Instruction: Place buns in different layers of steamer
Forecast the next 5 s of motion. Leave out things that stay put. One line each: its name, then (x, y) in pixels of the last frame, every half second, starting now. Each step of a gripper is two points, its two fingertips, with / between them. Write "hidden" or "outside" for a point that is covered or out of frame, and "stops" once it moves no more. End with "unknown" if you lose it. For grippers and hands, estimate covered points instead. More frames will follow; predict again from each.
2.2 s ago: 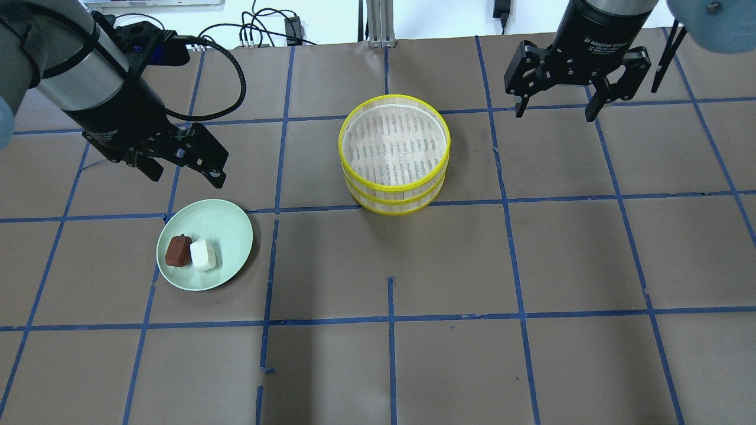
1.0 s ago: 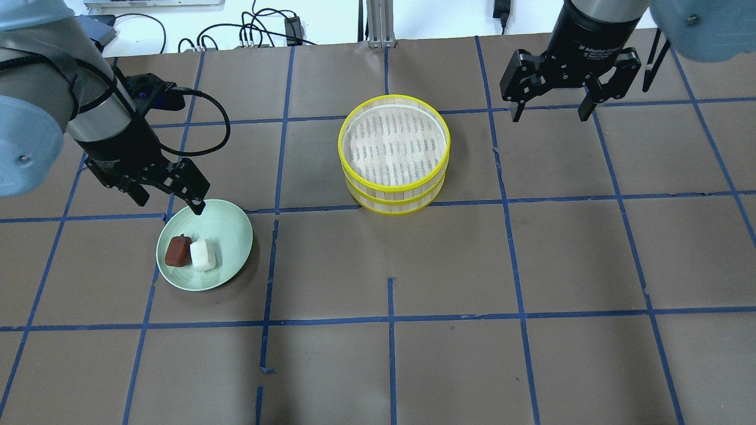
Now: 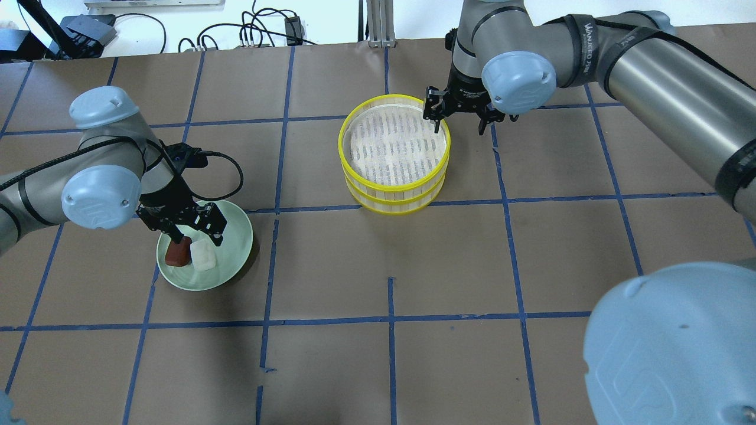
white bun: (203, 254) (203, 254) (206, 242) (214, 215) (263, 186) (346, 168) (396, 159) (398, 161) (400, 161) hidden hidden
yellow-rimmed steamer tier: (395, 148) (395, 148) (392, 138) (404, 132) (462, 119) (514, 121) (517, 123) (498, 116) (452, 113) (399, 123) (386, 136)
robot's left gripper: (181, 240)/(219, 242) (194, 254)/(219, 255) (203, 236)/(207, 236) (211, 193)/(215, 193) (279, 176)/(281, 176) (355, 152)/(357, 151) (366, 150)/(387, 134) (306, 144)/(345, 133) (195, 180)/(233, 181) (148, 226)/(186, 233) (154, 240)/(189, 246)
robot's right gripper: (438, 129)/(479, 131) (437, 135)/(464, 137) (444, 139)/(448, 139) (461, 130)/(465, 130) (548, 109)/(553, 108) (571, 111)/(576, 110) (572, 111)/(577, 110) (563, 109)/(567, 108) (497, 116)/(502, 117) (444, 137)/(448, 138) (438, 145)/(442, 146)

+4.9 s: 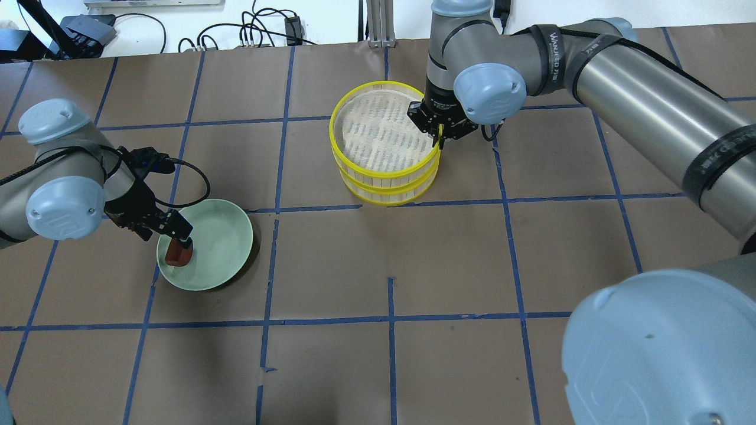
brown bun: (178, 250) (181, 251) (181, 230) (200, 209) (244, 185) (296, 159) (368, 131) (382, 128) (381, 127) (379, 128) (374, 135)
robot's left gripper: (152, 238)/(188, 245) (166, 244)/(192, 248) (182, 227)/(182, 227) (207, 193)/(207, 193) (236, 175)/(236, 175) (278, 155)/(278, 154) (359, 120)/(359, 120) (379, 118)/(380, 118) (377, 116)/(377, 116) (376, 116)/(376, 116) (366, 119)/(378, 116)
robot's right gripper: (437, 144)/(441, 145) (438, 145)/(442, 145) (438, 144)/(443, 145) (439, 146)/(443, 147) (442, 146)/(446, 147) (441, 148)/(445, 148) (438, 148)/(442, 149) (429, 151)/(436, 152) (434, 135)/(458, 140) (479, 109)/(516, 114) (507, 114)/(552, 117)

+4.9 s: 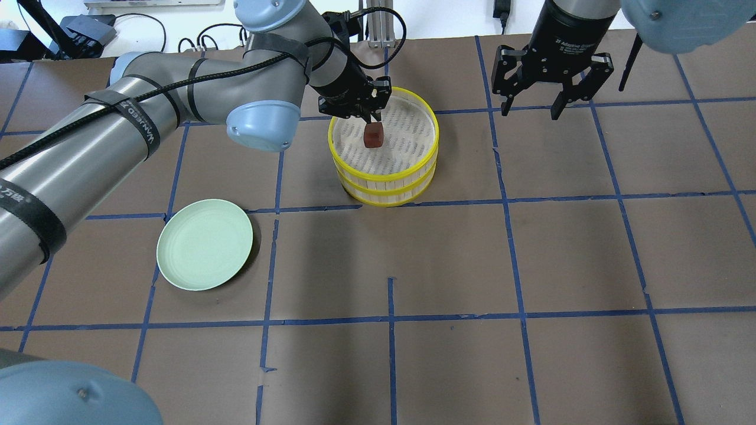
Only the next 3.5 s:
robot's left gripper: (371, 118)/(377, 116) (340, 115)/(373, 105) (287, 126)/(330, 122) (241, 156)/(284, 163) (176, 159)/(231, 166) (157, 167)/(216, 174) (154, 162)/(214, 169) (163, 167)/(221, 174)
robot's right gripper: (505, 112)/(550, 116) (507, 118)/(553, 121) (508, 120)/(554, 122) (509, 120)/(555, 123) (510, 121)/(556, 124) (520, 120)/(567, 121) stops

